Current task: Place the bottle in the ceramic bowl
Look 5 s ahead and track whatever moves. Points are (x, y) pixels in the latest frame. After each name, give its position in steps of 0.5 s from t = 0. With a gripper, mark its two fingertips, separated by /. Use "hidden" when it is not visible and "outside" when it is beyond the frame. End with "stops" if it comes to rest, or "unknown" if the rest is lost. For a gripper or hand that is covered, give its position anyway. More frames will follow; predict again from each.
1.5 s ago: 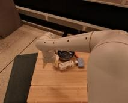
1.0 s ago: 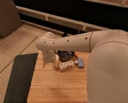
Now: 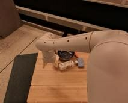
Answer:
robot's right gripper: (45, 68)/(57, 66) (45, 68)/(57, 66) (46, 63)/(59, 62) (58, 52)/(69, 55) (62, 50)/(72, 56) (62, 50)/(72, 56) (62, 52)/(73, 58) (63, 52)/(73, 58) (63, 53)/(73, 59) (57, 60)/(67, 64) (59, 59)/(69, 63)

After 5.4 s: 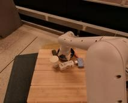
white labelled bottle: (67, 65) (67, 65) (68, 65) (68, 65) (68, 65) (68, 64) (68, 61) (66, 57) (62, 51) (65, 51) (67, 51)
robot's right gripper: (59, 56)/(69, 60) (62, 59)/(71, 64) (63, 62)/(72, 67) (62, 64)/(70, 69) (63, 66)/(69, 70) (66, 66)/(67, 66) (67, 62)/(67, 63) (65, 58)/(66, 59) (60, 51)/(61, 51) (64, 51)/(65, 52) (66, 52)/(66, 52)

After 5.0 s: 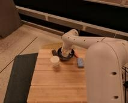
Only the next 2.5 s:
white labelled bottle: (67, 51) (67, 51) (66, 48) stops
robot's right gripper: (66, 52)/(66, 52) (66, 51)/(67, 51) (64, 49)/(67, 49) (64, 50)/(66, 50) (61, 49)/(69, 51) (60, 49)/(70, 51)

